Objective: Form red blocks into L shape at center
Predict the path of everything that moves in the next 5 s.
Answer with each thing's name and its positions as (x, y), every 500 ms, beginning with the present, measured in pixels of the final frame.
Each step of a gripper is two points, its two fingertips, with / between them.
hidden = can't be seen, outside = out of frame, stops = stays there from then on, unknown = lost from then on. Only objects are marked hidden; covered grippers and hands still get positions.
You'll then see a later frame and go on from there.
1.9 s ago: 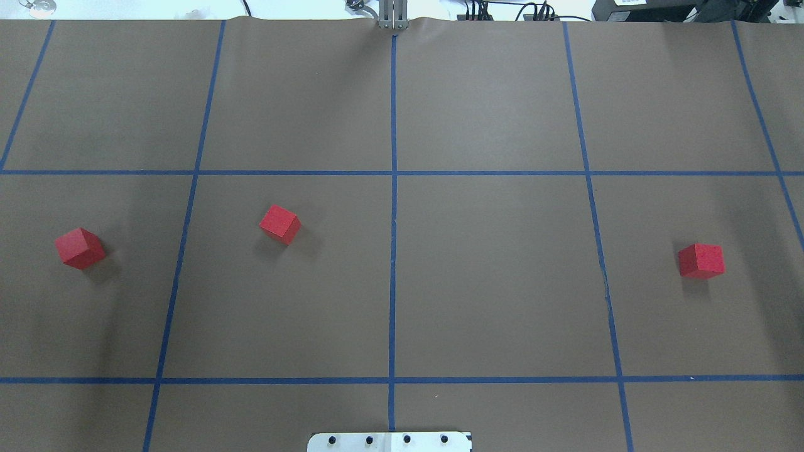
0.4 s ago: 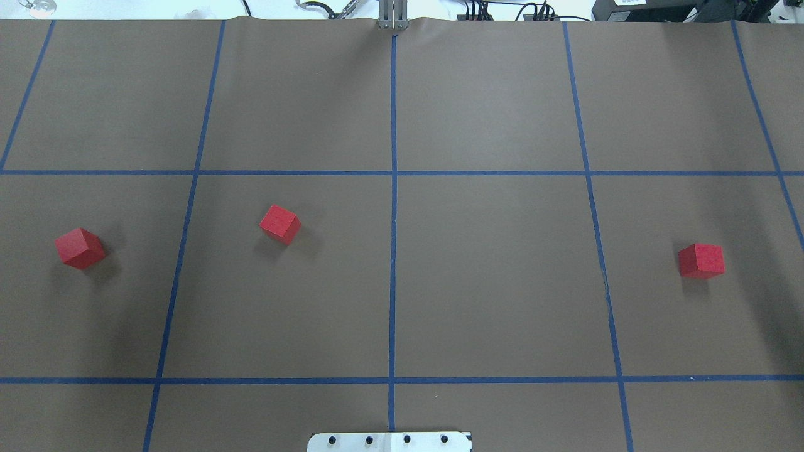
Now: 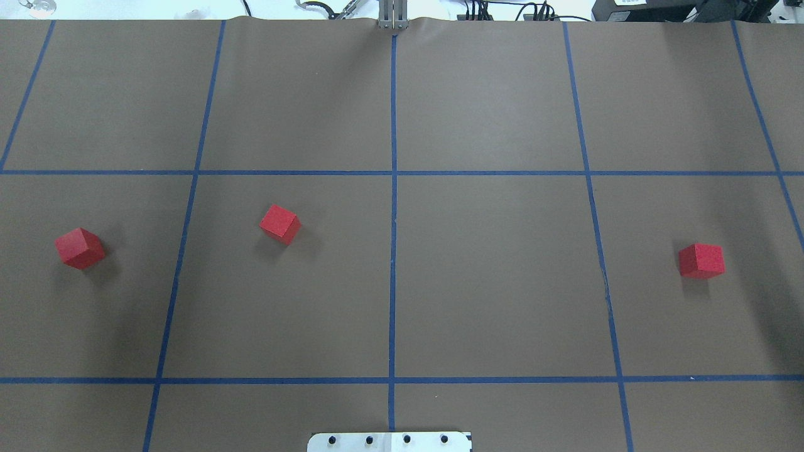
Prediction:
red cube: (701, 261) (701, 261) (701, 261) (701, 261) (701, 261) (701, 261) (701, 261) (688, 250) (670, 235) (576, 200) (477, 184)
robot's right gripper: outside (764, 169)/outside (701, 203)/(748, 202) (683, 234)/(730, 235) (684, 255)/(731, 255) (687, 263)/(732, 264) (684, 264)/(727, 264) (686, 265)/(715, 265) (670, 248)/(697, 246) (566, 192)/(593, 189) (463, 186)/(490, 184)

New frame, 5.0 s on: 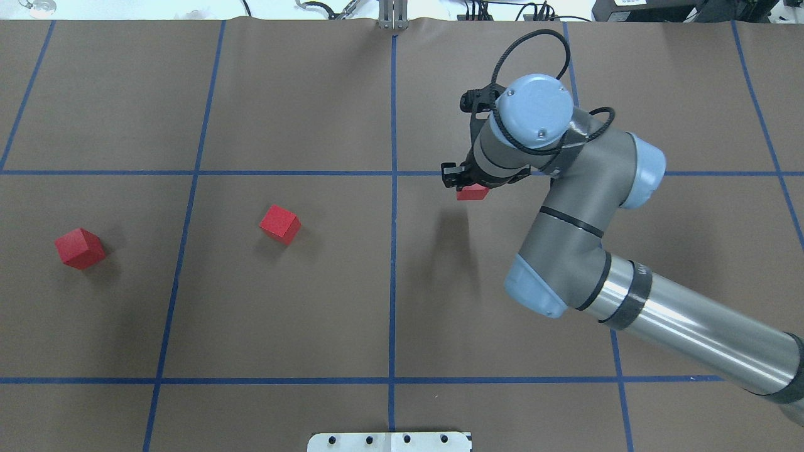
red cube: (472, 185) (431, 207) (393, 228) (393, 232) (392, 237) stops
robot's right gripper: (459, 187)/(486, 185) (396, 205)/(423, 206) (379, 231)/(406, 232) (379, 237)/(406, 237) (378, 239)/(405, 240) (377, 244)/(404, 244) (377, 245)/(404, 245) (377, 245)/(405, 245) (373, 243)/(412, 243) (380, 220)/(428, 220) (474, 143)/(524, 142)

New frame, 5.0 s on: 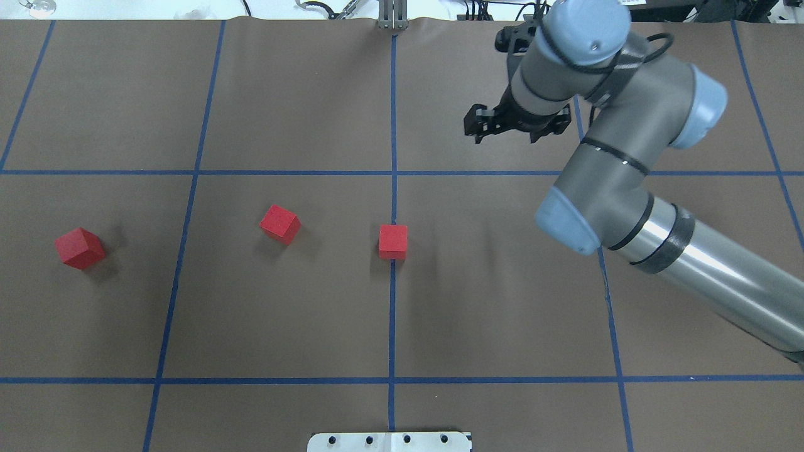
red cube: (280, 225) (280, 225) (280, 225) (280, 225) (280, 225) (280, 225) (280, 225) (280, 225) (280, 225) (281, 221) (293, 208)
robot's left gripper: outside (17, 76)/(54, 96) (140, 108)/(177, 126) (222, 152)/(258, 169) (255, 188)/(293, 205) (255, 200)/(295, 217) (265, 211)/(305, 228) (266, 214)/(304, 230) (264, 215)/(302, 231) (268, 220)/(292, 229) (284, 203)/(309, 212)
robot's right gripper: (481, 139)/(531, 138) (640, 98)/(690, 89) (748, 130)/(798, 119) (770, 146)/outside stops

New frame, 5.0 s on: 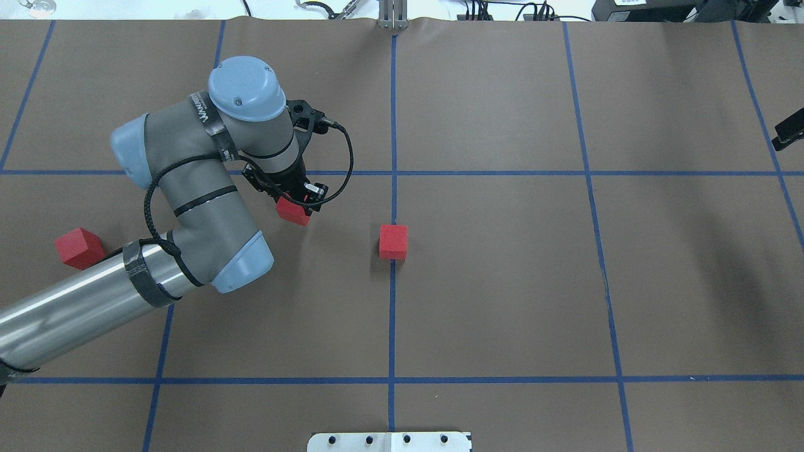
red cube: (294, 207) (347, 185) (383, 195) (395, 205) (401, 213) (404, 218) (403, 220) (400, 219) stops
robot's left gripper: (285, 202)/(311, 211) (341, 175)/(368, 182) (372, 189)/(400, 192) (386, 207)/(414, 210) (388, 212)/(415, 215) (393, 216)/(420, 219) (392, 216)/(419, 219) (388, 217)/(415, 220) stops

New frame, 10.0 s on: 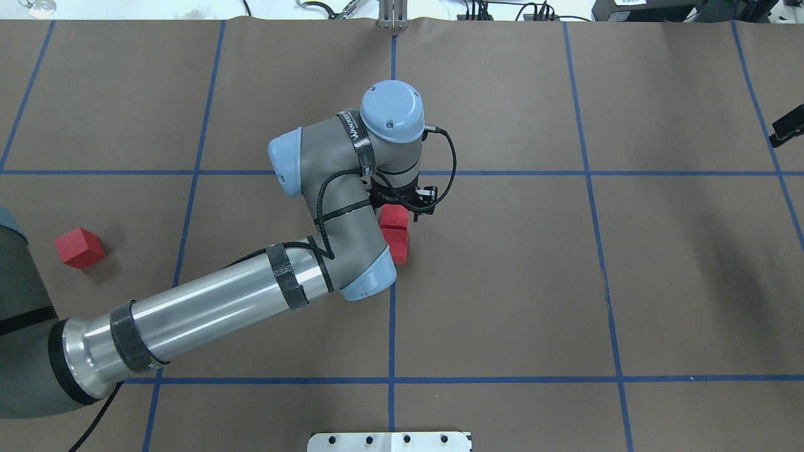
robot's left gripper: (377, 213)/(414, 217) (366, 195)/(412, 200) (279, 184)/(323, 196) (157, 172)/(196, 193) (76, 178)/(105, 207) (44, 197)/(63, 233) (60, 214)/(76, 251) (69, 227)/(86, 263) (64, 238)/(80, 274) (72, 244)/(84, 271) (112, 233)/(121, 254)
robot's right gripper: (771, 143)/outside (776, 142)/outside outside outside stops

